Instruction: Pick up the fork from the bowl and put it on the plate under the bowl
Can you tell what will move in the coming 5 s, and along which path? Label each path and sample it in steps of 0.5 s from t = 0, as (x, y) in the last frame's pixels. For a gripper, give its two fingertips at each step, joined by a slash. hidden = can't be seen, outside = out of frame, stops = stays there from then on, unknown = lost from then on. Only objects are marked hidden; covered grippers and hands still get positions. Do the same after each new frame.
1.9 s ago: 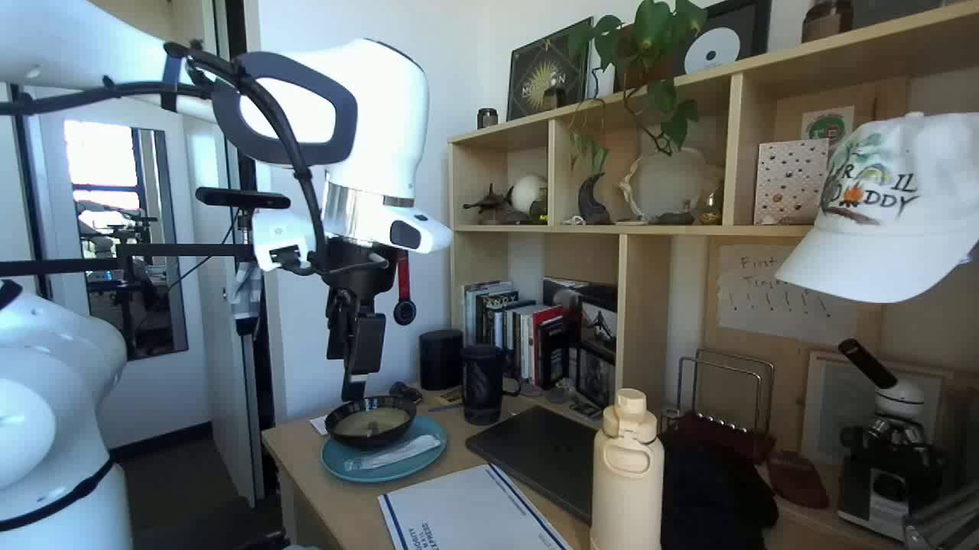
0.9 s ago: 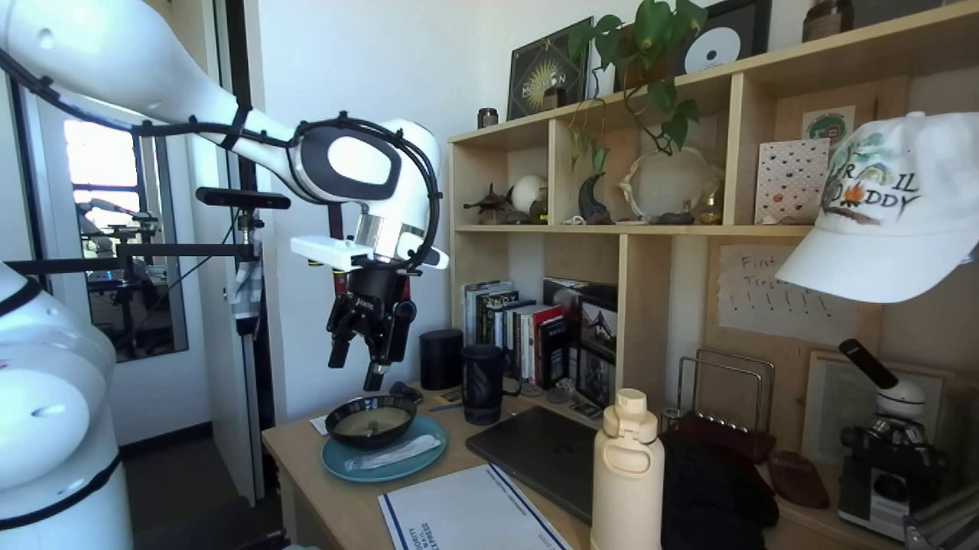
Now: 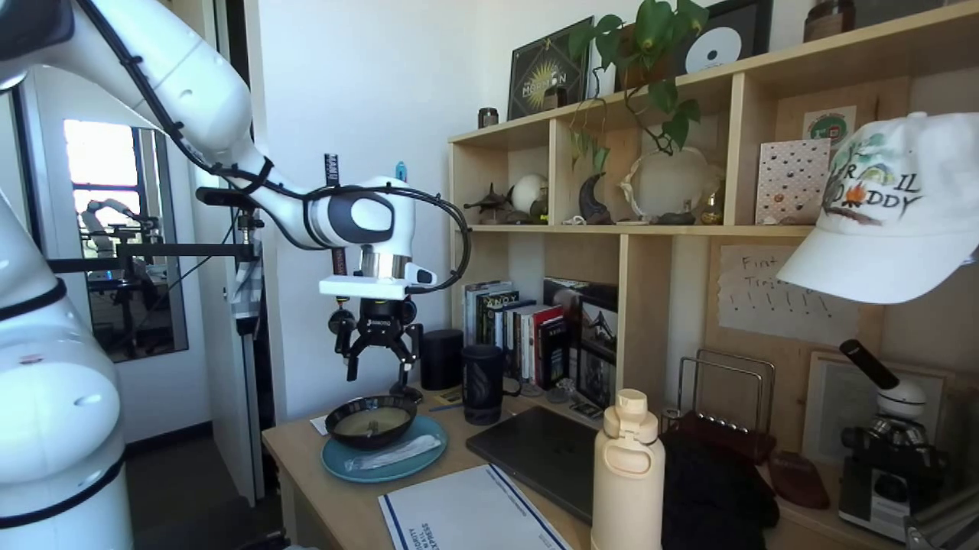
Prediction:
gripper: (402, 384)/(356, 380) (395, 390)/(347, 388) (396, 389)/(349, 387) (400, 383)/(357, 386) (397, 400)/(357, 403) (395, 413)/(355, 415) (388, 417)/(348, 417) (379, 426)/(340, 424) (365, 432)/(347, 431) (358, 430)/(357, 429) (366, 417)/(364, 417)

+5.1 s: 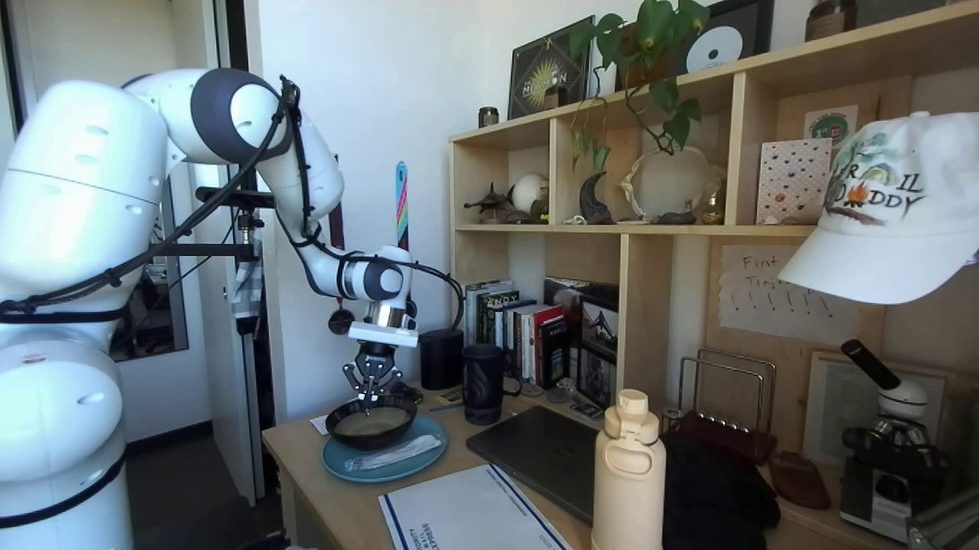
metal fork: (367, 408) (361, 407) (356, 416) (359, 426) (364, 432) (374, 431) (375, 439) (371, 446) (371, 451) (372, 457) (373, 463)
gripper: (368, 412)/(367, 412) (366, 406)/(364, 406) (362, 416)/(361, 416) (366, 425)/(365, 424) (368, 432)/(367, 432) (383, 425)/(383, 424) (387, 435)/(387, 434) (377, 435)/(377, 434) (374, 446)/(373, 445) (372, 459)/(369, 448) (382, 470)/(368, 445)

